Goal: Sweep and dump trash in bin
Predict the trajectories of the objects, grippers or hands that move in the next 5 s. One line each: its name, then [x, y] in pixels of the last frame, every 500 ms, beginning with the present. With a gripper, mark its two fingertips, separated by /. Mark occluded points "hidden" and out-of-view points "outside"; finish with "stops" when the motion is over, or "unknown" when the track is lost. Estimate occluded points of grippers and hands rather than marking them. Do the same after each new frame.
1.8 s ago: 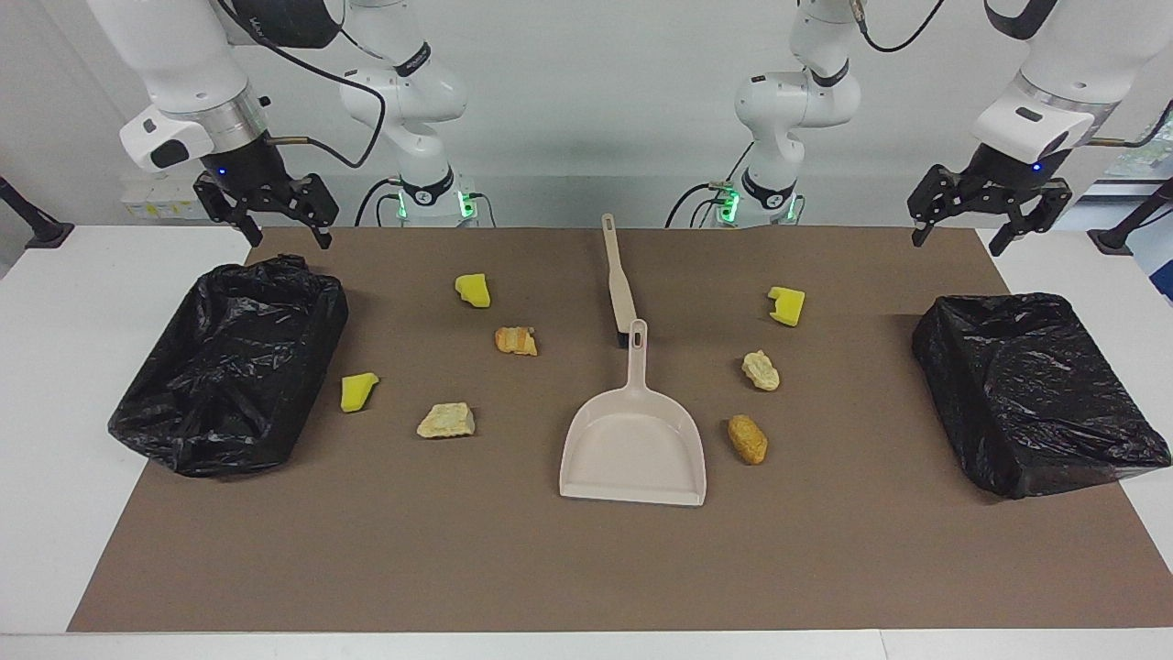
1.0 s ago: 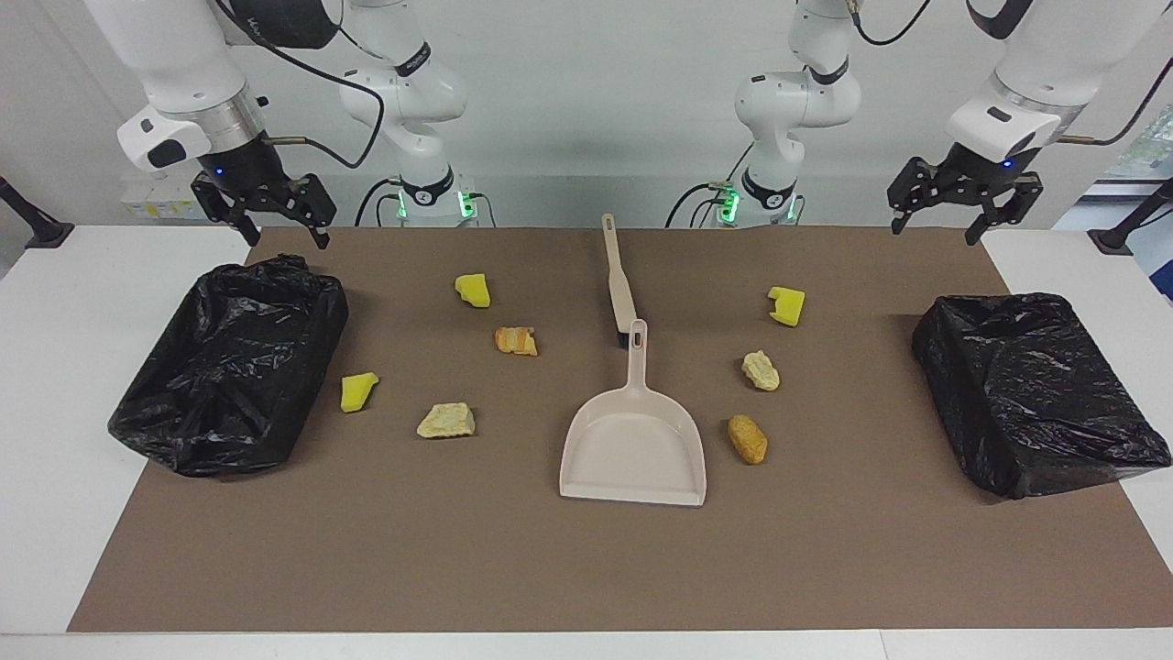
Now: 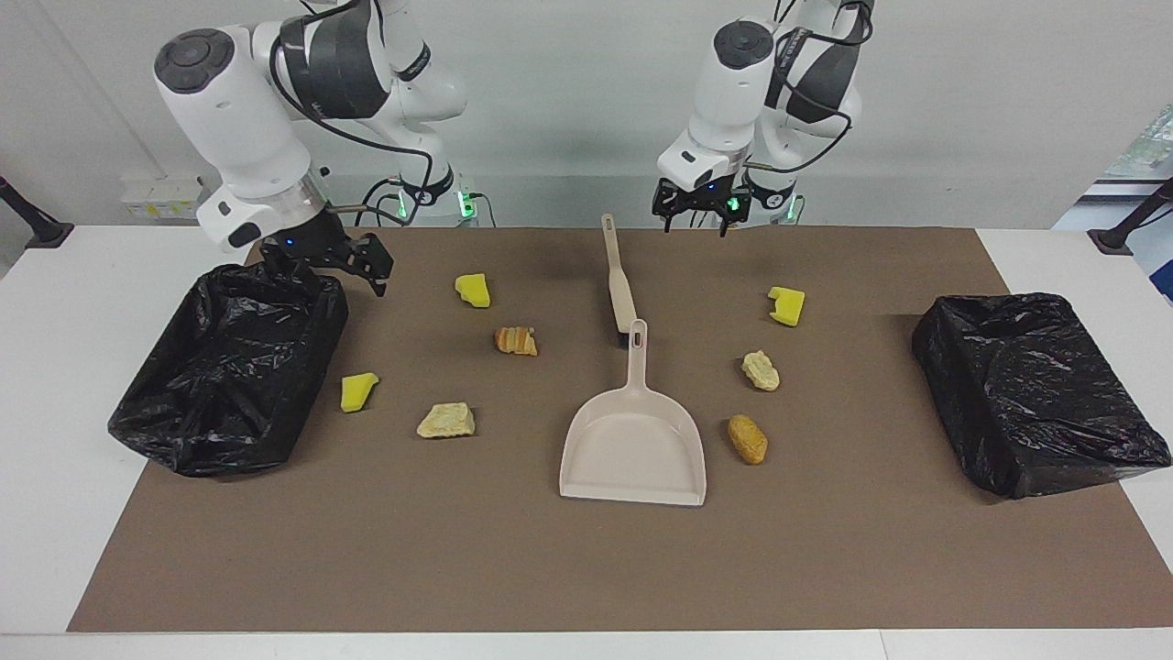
beige dustpan: [632, 436] [632, 436] [632, 436] [632, 436] [632, 436] [632, 436] [632, 436] [632, 436] [630, 440] [608, 464] [584, 464]
beige hand brush: [619, 286] [619, 286] [619, 286] [625, 287] [665, 297] [747, 342] [791, 420] [804, 459] [797, 441] [783, 385] [794, 331]
small pale bread chunk: [761, 370] [761, 370] [761, 370] [761, 370] [761, 370] [761, 370] [761, 370] [761, 370] [761, 370] [752, 359] [745, 347]
oval golden-brown nugget: [748, 438] [748, 438] [748, 438] [748, 438] [748, 438] [748, 438] [748, 438] [748, 438] [742, 429] [719, 391] [706, 372]
robot's left gripper: [668, 229]/[719, 233] [606, 238]/[651, 238] [595, 251]/[635, 250] [613, 249]/[625, 250] [667, 257]/[680, 259] [764, 291]/[778, 297] [824, 373]/[839, 381] [843, 418]/[856, 427] [837, 410]/[848, 421] [825, 356]/[833, 366] [829, 293]/[838, 303]
robot's right gripper: [319, 290]/[379, 291] [408, 330]/[465, 334] [486, 350]/[538, 358] [532, 354]/[583, 363] [563, 351]/[611, 356] [595, 357]/[643, 361] [612, 352]/[659, 355] [625, 356]/[643, 357] [623, 359]/[640, 360] [593, 377]/[611, 377] [520, 385]/[538, 379]

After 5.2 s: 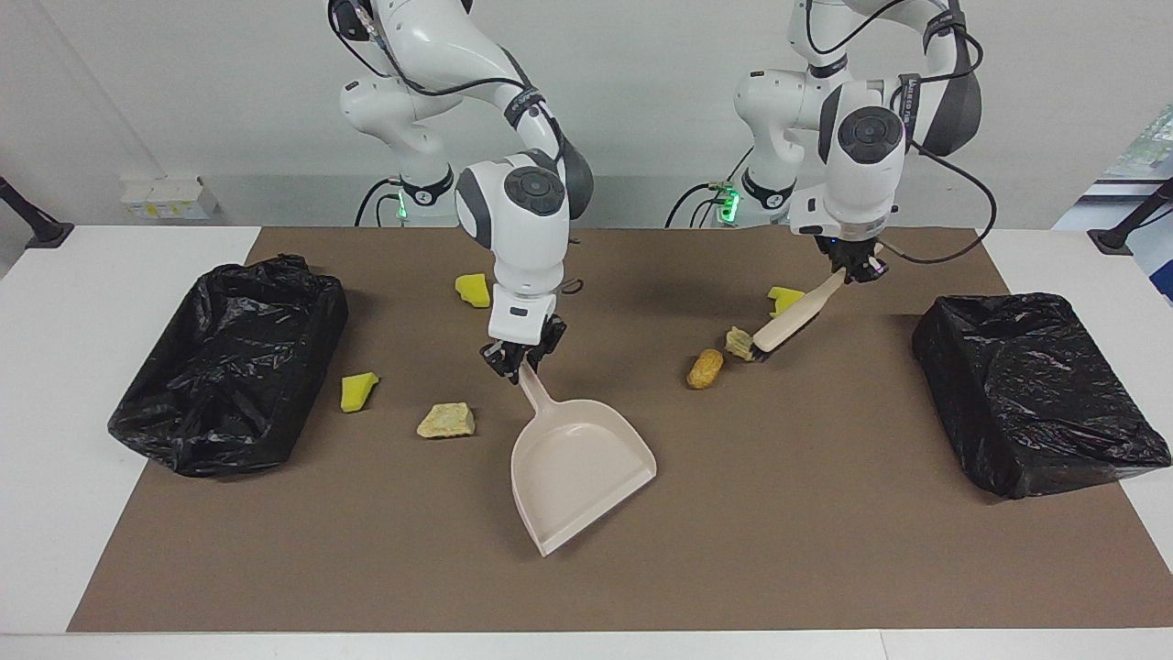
beige dustpan: [575, 460] [579, 420] [573, 378] [568, 362] [578, 363] [589, 366] stops
beige hand brush: [801, 313] [827, 289] [834, 274] [795, 289] [768, 307] [736, 331] [691, 328] [638, 306] [673, 332] [723, 389] [703, 389]
notched yellow sponge piece: [786, 306] [786, 306] [785, 307] [770, 313] [744, 329] [709, 354] [663, 356] [609, 342] stops
small pale bread chunk: [742, 343] [744, 343] [744, 343] [744, 343] [740, 352] [709, 387] [691, 405] [682, 410] [680, 411] [680, 411] [667, 402]
oval golden-brown nugget: [704, 368] [704, 368] [704, 368] [704, 368] [703, 369] [674, 384] [658, 390] [652, 389] [651, 389] [651, 390] [639, 382]
robot's left gripper: [839, 269]/[850, 277] [833, 241]/[847, 243] [811, 227]/[824, 223] [770, 246]/[782, 243] [751, 267]/[763, 266] [729, 299]/[742, 300] [672, 286]/[685, 289] [628, 264]/[640, 266] [665, 276]/[678, 278] [731, 345]/[744, 347] [712, 345]/[725, 349]
robot's right gripper: [513, 381]/[529, 373] [497, 371]/[507, 358] [496, 363]/[497, 347] [492, 351]/[492, 336] [499, 354]/[500, 340] [509, 353]/[511, 339] stops

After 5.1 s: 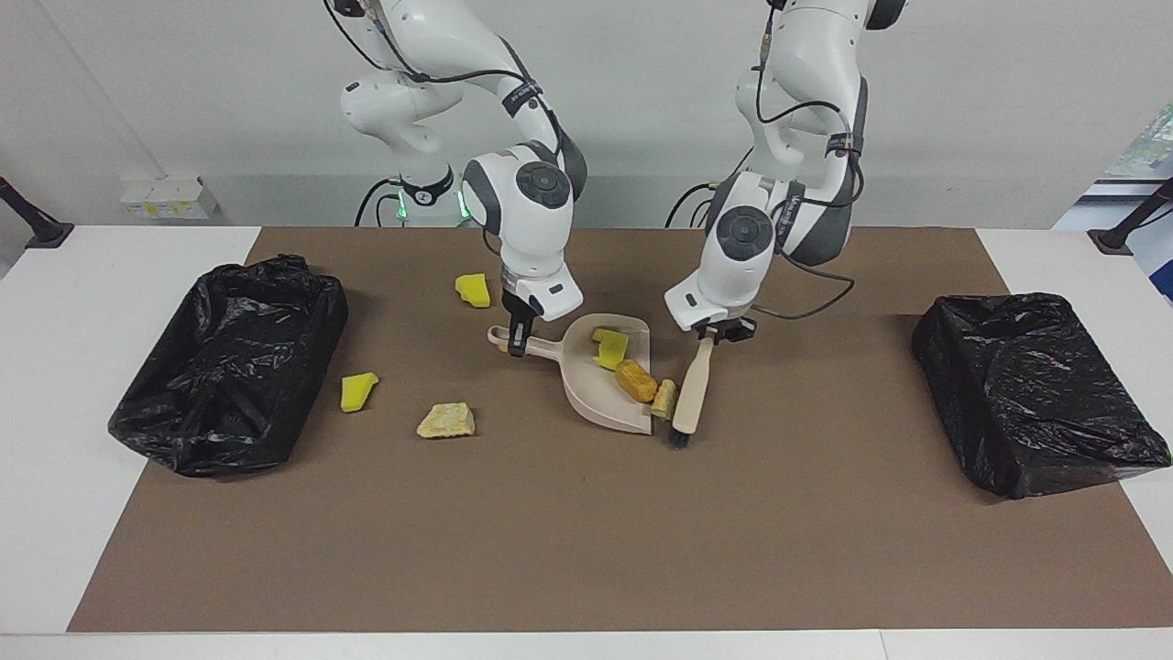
beige dustpan: [596, 368] [595, 369] [575, 375] [556, 374] [490, 349] [362, 342] [262, 335] [204, 328] [181, 308] [175, 296] [204, 305]
beige hand brush: [695, 385] [637, 346] [669, 333] [699, 318] [686, 309] [634, 272] [615, 254] stops
notched yellow sponge piece: [610, 348] [586, 349] [569, 355] [550, 354] [486, 329] [362, 318] [266, 310] [212, 304] [227, 298] [274, 313] [286, 315]
small pale bread chunk: [663, 400] [615, 362] [601, 377] [583, 376] [520, 349] [391, 343] [289, 338] [237, 334] [263, 342] [277, 346] [277, 345]
oval golden-brown nugget: [636, 379] [586, 373] [567, 381] [549, 381] [480, 358] [348, 350] [242, 339] [186, 330] [209, 329] [259, 354] [268, 372]
robot's left gripper: [701, 337]/[714, 341] [646, 298]/[658, 302] [671, 283]/[685, 286] [693, 267]/[707, 269] [689, 267]/[702, 268] [622, 229]/[635, 229] [598, 216]/[610, 215] [605, 218]/[616, 217] [597, 222]/[633, 220] [644, 254]/[690, 255] [748, 289]/[803, 295]
robot's right gripper: [517, 356]/[520, 342] [515, 356]/[518, 342] [490, 363]/[494, 349] [470, 367]/[473, 352] [408, 339]/[412, 324] [266, 332]/[275, 316] [153, 308]/[166, 293] [88, 286]/[103, 273] [57, 269]/[70, 254] [29, 232]/[41, 215] [74, 251]/[89, 236]

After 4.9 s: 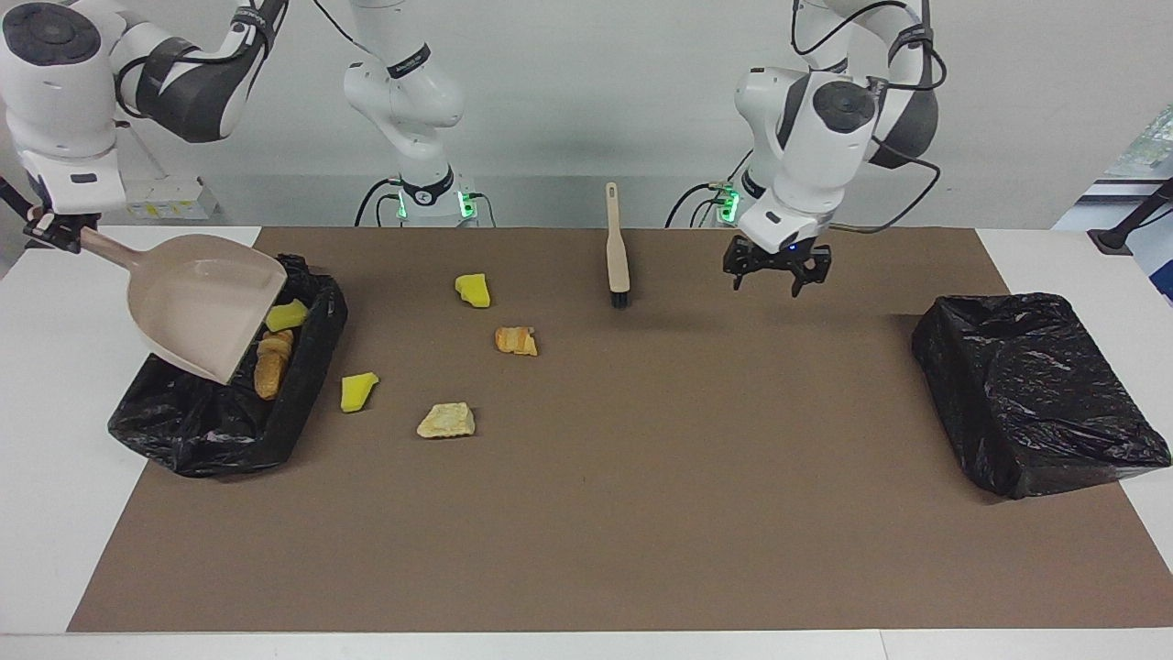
beige dustpan: [194, 301] [278, 338] [371, 377] [467, 408] [561, 410] [608, 412] [631, 414] stops
robot's left gripper: [734, 286]/[788, 292] [839, 291]/[901, 300] [885, 257]/[954, 264] [894, 233]/[963, 240] [893, 229]/[962, 237] [896, 217]/[967, 225] [896, 211]/[966, 219] [883, 225]/[954, 233] [774, 277]/[836, 288] [644, 325]/[697, 331] [621, 348]/[670, 352]
robot's right gripper: [66, 247]/[80, 232] [168, 276]/[185, 263] [294, 297]/[313, 287] [434, 317]/[453, 313] [551, 330]/[569, 329] [616, 336]/[632, 336] [623, 337]/[640, 337] [603, 314]/[651, 315] [593, 250]/[638, 252] [591, 224]/[634, 226] [593, 210]/[631, 214]

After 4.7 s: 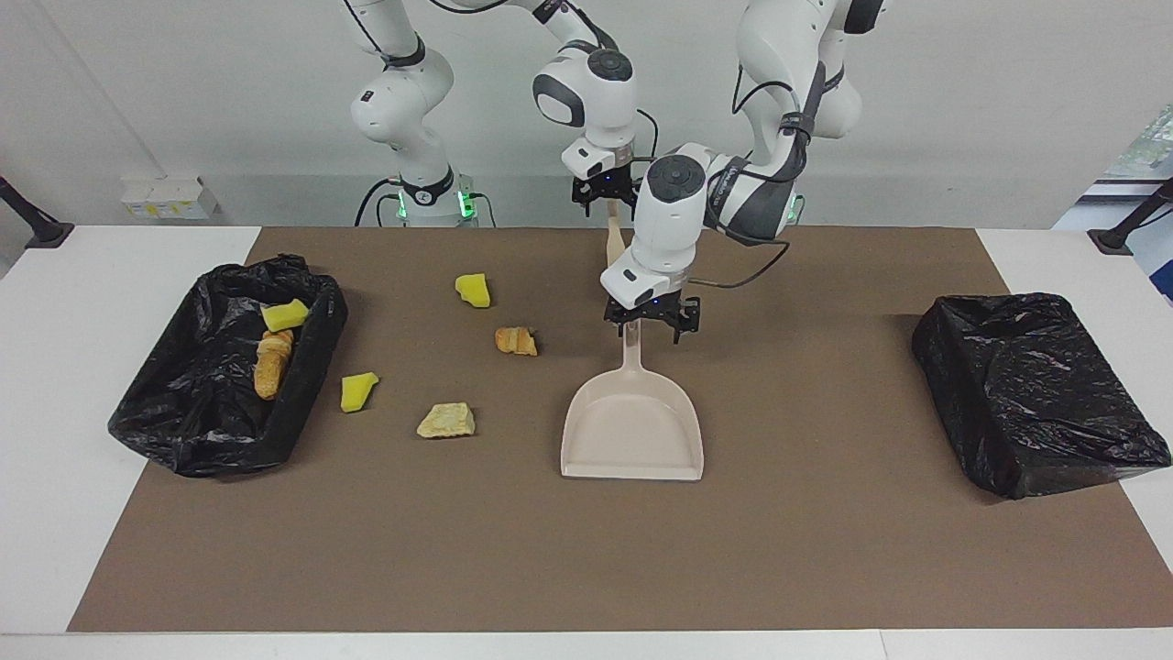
beige dustpan: [632, 414] [632, 414] [636, 418] [662, 420] [678, 390] [676, 371] [669, 361] [662, 361] stops
beige hand brush: [618, 253] [618, 253] [616, 253] [608, 253] [597, 262] [521, 300] [430, 338] [364, 358] [347, 365] [404, 377] [476, 372]
yellow sponge wedge: [357, 391] [357, 391] [357, 391] [357, 391] [357, 391] [357, 391] [357, 391] [357, 390] [361, 389] [411, 389] [484, 385]
flat pale bread piece: [445, 422] [445, 422] [445, 422] [445, 422] [445, 422] [445, 422] [445, 422] [445, 422] [445, 422] [461, 417] [504, 408]
robot's left gripper: [623, 333]/[674, 340] [618, 348]/[666, 353] [632, 353]/[649, 355] [681, 355]/[697, 361] [732, 333]/[745, 344] [741, 328]/[748, 341] [731, 330]/[736, 344] [722, 334]/[726, 348] stops
robot's right gripper: [590, 216]/[632, 220] [595, 213]/[625, 216] [604, 217]/[620, 218] [606, 218]/[618, 219] [602, 222]/[614, 224] [540, 253]/[553, 256] [441, 287]/[455, 290] [361, 303]/[375, 306] [349, 318]/[363, 322] [402, 327]/[416, 330] [474, 330]/[487, 331]

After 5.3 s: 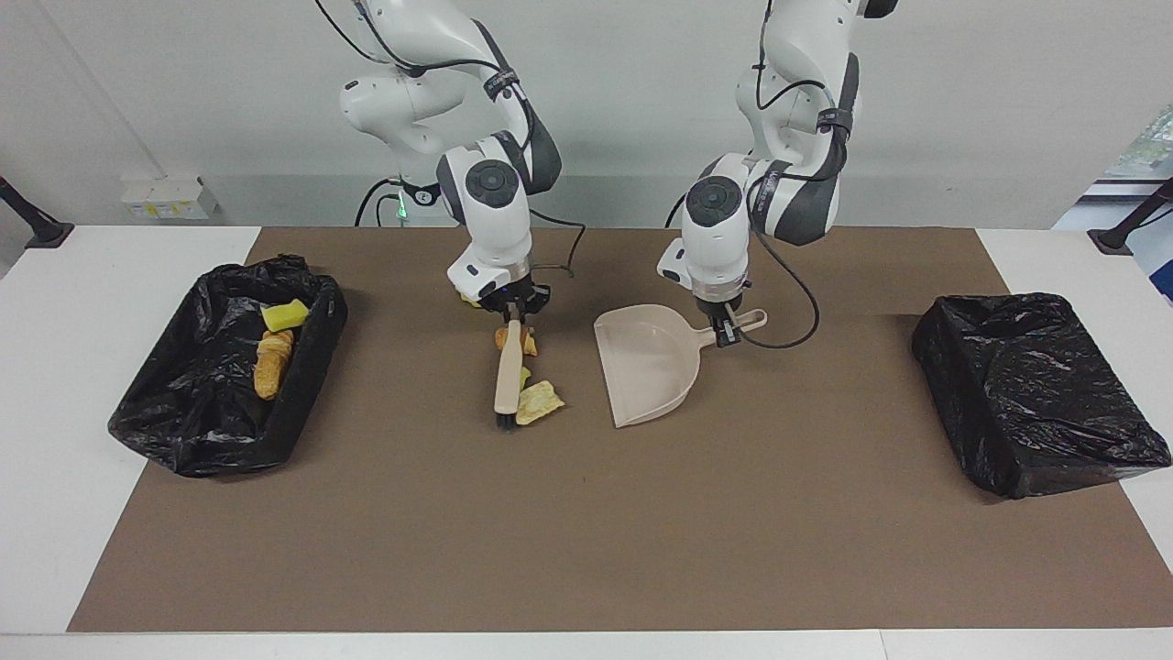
beige dustpan: [656, 359] [653, 361] [649, 361] [649, 361] [649, 361] [649, 361] [649, 361] [649, 361] [637, 350] [633, 334] [632, 330]
beige hand brush: [510, 365] [575, 339] [602, 320] [543, 312] [479, 295] [444, 275] [444, 273] [456, 300] [498, 322] [557, 329] [569, 311]
yellow sponge wedge: [519, 381] [591, 354] [631, 331] [572, 326] [506, 312] [467, 292] [460, 290] [482, 310] [523, 332] [572, 340] [611, 340]
yellow sponge block: [473, 290] [473, 290] [473, 290] [473, 290] [473, 290] [475, 290] [482, 291] [504, 302] [536, 301] [556, 304] [556, 301]
striped croissant piece: [517, 341] [519, 339] [519, 339] [519, 339] [519, 339] [519, 339] [519, 339] [519, 339] [548, 354] [586, 363] [616, 365]
flat pale bread piece: [537, 403] [612, 375] [654, 365] [656, 367] [656, 368] [656, 368] [656, 368] [656, 368] [643, 359] [639, 343] [644, 335]
robot's left gripper: [716, 331]/[722, 345] [714, 334]/[720, 347] [709, 334]/[714, 347] [709, 334]/[714, 347] [709, 334]/[714, 347] [709, 334]/[714, 347] [709, 334]/[714, 347] [709, 334]/[714, 347] [700, 329]/[705, 342] [692, 312]/[696, 324] [693, 311]/[696, 324]
robot's right gripper: [510, 320]/[523, 321] [567, 295]/[579, 292] [585, 271]/[597, 266] [528, 263]/[540, 259] [465, 246]/[477, 243] [431, 221]/[443, 220] [451, 225]/[463, 227] [476, 252]/[487, 256] [520, 277]/[531, 282] [571, 286]/[583, 289] [559, 265]/[571, 262]

